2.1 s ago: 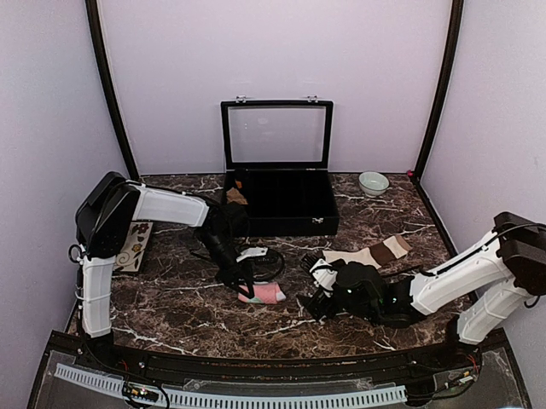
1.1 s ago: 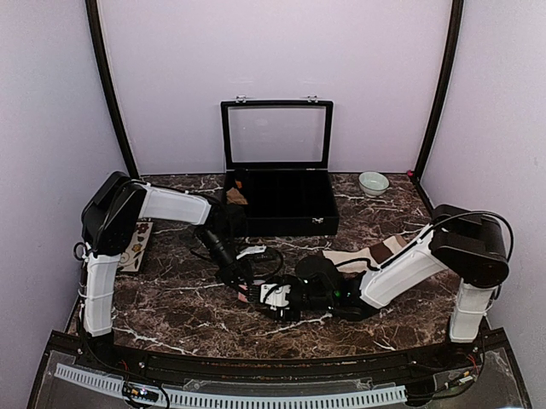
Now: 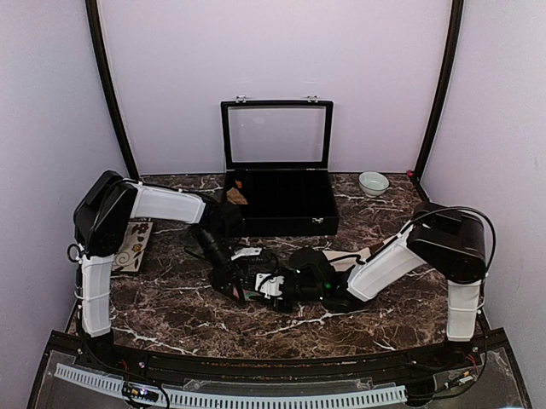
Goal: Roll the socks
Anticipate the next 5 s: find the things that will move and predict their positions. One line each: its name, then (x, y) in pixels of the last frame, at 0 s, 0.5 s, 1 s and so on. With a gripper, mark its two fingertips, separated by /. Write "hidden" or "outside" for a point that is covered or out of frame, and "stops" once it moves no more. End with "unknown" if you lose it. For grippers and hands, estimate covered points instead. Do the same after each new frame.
pink and mint sock: (254, 291) (253, 292) (252, 293) (252, 294) (251, 292) (251, 293) (254, 290) (252, 272) (234, 229) (229, 226) (227, 227)
robot's left gripper: (247, 290)/(242, 303) (223, 279)/(219, 299) (234, 265)/(229, 295) (234, 262)/(232, 292) (228, 268)/(223, 301) (247, 280)/(240, 309) (250, 285)/(248, 292) (244, 264)/(243, 270) (231, 228)/(230, 231) stops
robot's right gripper: (254, 298)/(255, 286) (252, 295)/(254, 285) (253, 295)/(254, 288) (255, 297)/(255, 293) (254, 296)/(255, 292) (254, 295)/(255, 292) (256, 292)/(257, 290) (278, 287)/(286, 274) (274, 221)/(291, 203) (251, 229)/(255, 211) (234, 220)/(238, 209)

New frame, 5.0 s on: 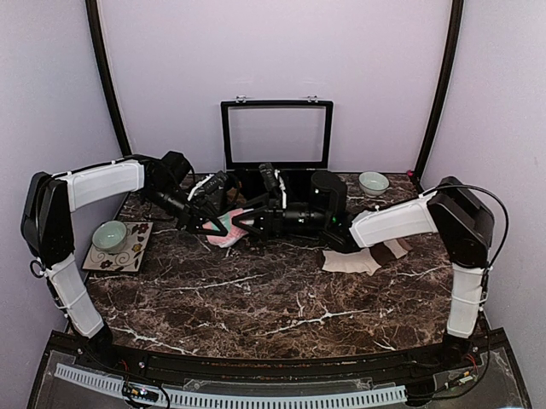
pink and mint sock: (227, 228) (224, 219) (231, 191) (239, 202) (237, 205) (238, 208) stops
robot's left gripper: (228, 229)/(226, 232) (222, 219)/(220, 224) (180, 195)/(189, 204) (172, 204)/(183, 215) (172, 204)/(183, 216) (172, 206)/(183, 217) (172, 206)/(183, 217) (172, 206)/(182, 217) (171, 205)/(182, 217) (157, 198)/(171, 211) (132, 205)/(151, 221)
robot's right gripper: (234, 220)/(238, 209) (230, 207)/(230, 206) (232, 180)/(233, 179) (238, 194)/(239, 192) (233, 200)/(234, 198) (234, 204)/(235, 202) (239, 209)/(240, 207) (236, 212)/(237, 210) (235, 213)/(245, 200) (248, 198)/(272, 182) (307, 236)/(338, 232)

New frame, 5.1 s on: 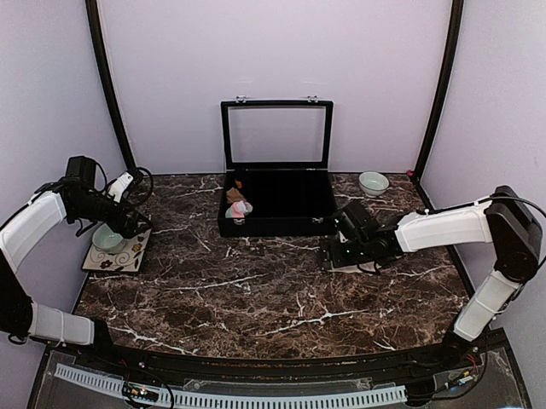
cream and brown striped sock: (364, 257) (346, 261) (328, 265) (300, 269) (297, 269) (287, 276) (276, 283) (265, 290) (257, 296) stops
robot's left gripper: (134, 208)/(152, 225) (138, 224)/(151, 239) (137, 225)/(150, 240) (149, 226)/(159, 241) (201, 248)/(207, 265) (238, 259)/(242, 279) (242, 264)/(244, 284) (239, 255)/(239, 279) (226, 250)/(229, 271) (248, 246)/(252, 259) (251, 254)/(254, 266)
robot's right gripper: (322, 257)/(352, 251) (328, 270)/(350, 265) (312, 270)/(314, 270) (245, 249)/(261, 252) (332, 264)/(345, 265) (321, 285)/(331, 286) (301, 326)/(315, 323) (299, 316)/(309, 312) (272, 333)/(280, 326) (290, 335)/(298, 329) (291, 335)/(299, 328)

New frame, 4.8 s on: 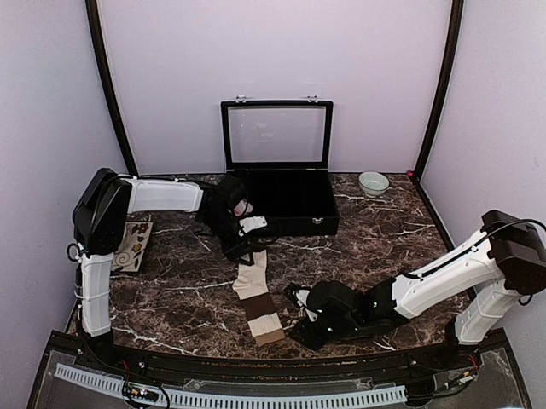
cream and brown striped sock: (258, 296) (258, 296) (258, 290) (260, 281) (262, 273) stops
robot's left gripper: (248, 251)/(252, 264) (255, 260)/(256, 262) (257, 253)/(258, 254) (258, 230)/(260, 236) (256, 217)/(260, 233) (218, 178)/(234, 208) (230, 247)/(234, 270) (252, 268)/(254, 287) (250, 267)/(250, 286) (237, 263)/(238, 284) (236, 256)/(237, 277)
robot's right gripper: (290, 335)/(299, 328) (293, 334)/(301, 328) (294, 334)/(302, 328) (281, 331)/(288, 325) (283, 329)/(291, 321) (286, 327)/(306, 297) (296, 292)/(323, 264) (287, 309)/(307, 282) (270, 319)/(285, 294) (261, 326)/(272, 303) (251, 330)/(257, 313)

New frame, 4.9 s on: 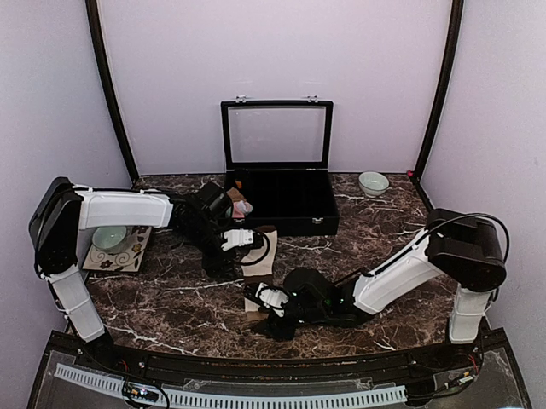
robot's left gripper: (235, 256)/(237, 278) (235, 261)/(235, 282) (236, 264)/(235, 284) (229, 278)/(228, 297) (222, 288)/(220, 305) (237, 301)/(231, 318) (244, 303)/(238, 323) (244, 306)/(240, 321) (246, 305)/(244, 314) (240, 306)/(239, 308) (244, 306)/(244, 307)
robot's right gripper: (252, 329)/(259, 312) (260, 324)/(265, 307) (265, 329)/(267, 317) (260, 320)/(260, 320) (257, 318)/(257, 318) (260, 312)/(260, 312) (262, 311)/(262, 311) (261, 311)/(261, 311) (262, 311)/(262, 311) (271, 310)/(276, 308) (270, 309)/(292, 283)

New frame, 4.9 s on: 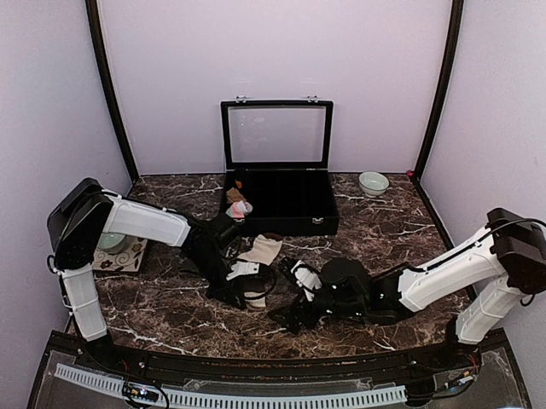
robot's left gripper: (244, 306)/(244, 307) (243, 309)/(243, 310) (242, 310)/(242, 311) (241, 311)/(241, 311) (239, 309)/(238, 313) (227, 298)/(225, 311) (227, 289)/(224, 303) (237, 296)/(232, 311) (238, 294)/(234, 307) (232, 297)/(231, 301) (234, 298)/(232, 307)
robot's right gripper: (270, 312)/(290, 287) (295, 299)/(313, 282) (265, 322)/(269, 305) (254, 317)/(256, 307) (254, 309)/(254, 309) (248, 298)/(248, 298) (249, 299)/(249, 299) stops

